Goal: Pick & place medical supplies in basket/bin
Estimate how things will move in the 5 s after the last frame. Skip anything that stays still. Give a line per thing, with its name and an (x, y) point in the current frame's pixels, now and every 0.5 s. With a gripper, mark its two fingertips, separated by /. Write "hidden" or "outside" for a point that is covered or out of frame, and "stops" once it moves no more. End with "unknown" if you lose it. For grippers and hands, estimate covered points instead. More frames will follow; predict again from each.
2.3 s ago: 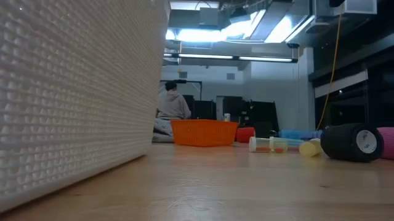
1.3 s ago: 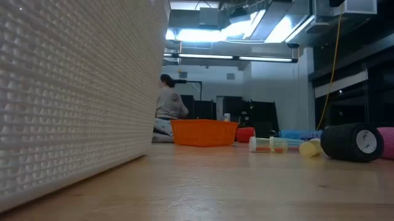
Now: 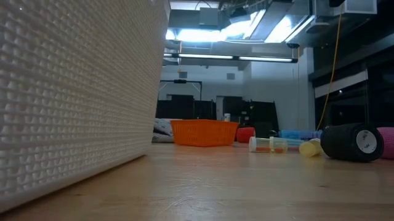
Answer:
left gripper: outside outside outside outside outside outside (195, 50)/(193, 50) (235, 75)/(232, 75) (253, 82)/(251, 82) (257, 93)/(255, 93) (261, 114)/(257, 114)

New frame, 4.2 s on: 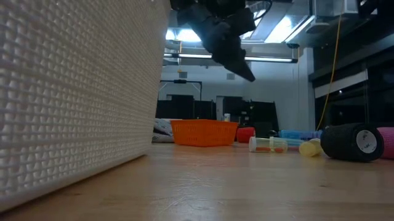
clear tube with orange contents: (268, 145) (268, 145) (268, 145) (268, 145) (268, 145) (269, 145) (275, 126) (256, 110) (217, 104) hidden hidden
left gripper: (254, 80)/(251, 80) (260, 102)/(257, 102) (257, 121)/(253, 120) (256, 132)/(250, 129) (257, 144)/(250, 141) (257, 150)/(252, 148) (263, 131)/(260, 130) (245, 113)/(242, 112) (209, 104)/(207, 102) (216, 97)/(213, 95) (234, 90)/(231, 89)

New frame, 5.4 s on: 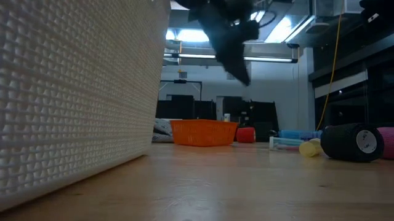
clear tube with pink contents: (288, 144) (288, 144) (288, 144) (288, 144) (288, 144) (288, 144) (288, 144) (288, 144) (262, 125) (220, 92) (208, 104)
left gripper: (248, 85)/(245, 83) (268, 113)/(264, 112) (279, 130)/(273, 129) (279, 130)/(273, 129) (279, 135)/(273, 134) (277, 143)/(271, 141) (275, 147)/(271, 145) (275, 147)/(272, 145) (251, 126)/(248, 124) (211, 91)/(209, 89) (198, 113)/(195, 111)

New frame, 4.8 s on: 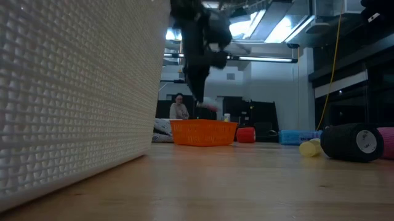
left gripper: (201, 103)/(198, 101) (193, 128)/(190, 126) (200, 122)/(197, 120) (248, 92)/(241, 92) (280, 101)/(264, 103) (302, 115)/(279, 120) (310, 124)/(284, 129) (312, 140)/(285, 143) (310, 145)/(286, 146) (311, 150)/(290, 147) (313, 155)/(296, 150)

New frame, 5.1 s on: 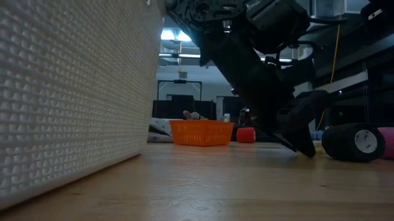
yellow capped tube: (317, 149) (320, 146) (340, 104) (287, 96) (258, 90) (257, 77) (242, 71) (212, 82) (203, 106) (198, 115) hidden
black bandage roll: (353, 142) (354, 142) (368, 143) stops
left gripper: (313, 156)/(297, 151) (316, 153)/(302, 149) (331, 113)/(320, 111) (280, 100)/(272, 97) (254, 93)/(246, 90) (255, 79)/(247, 77) (240, 72)/(232, 70) (207, 80)/(202, 77) (198, 103)/(194, 100) (193, 111)/(190, 107) outside

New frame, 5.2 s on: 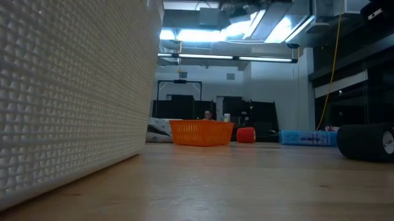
right gripper: outside outside outside outside outside (326, 7)/(329, 9) (310, 28)/(314, 29) (284, 60)/(287, 61) (258, 85)/(262, 87) (246, 106)/(254, 107) (244, 122)/(257, 125)

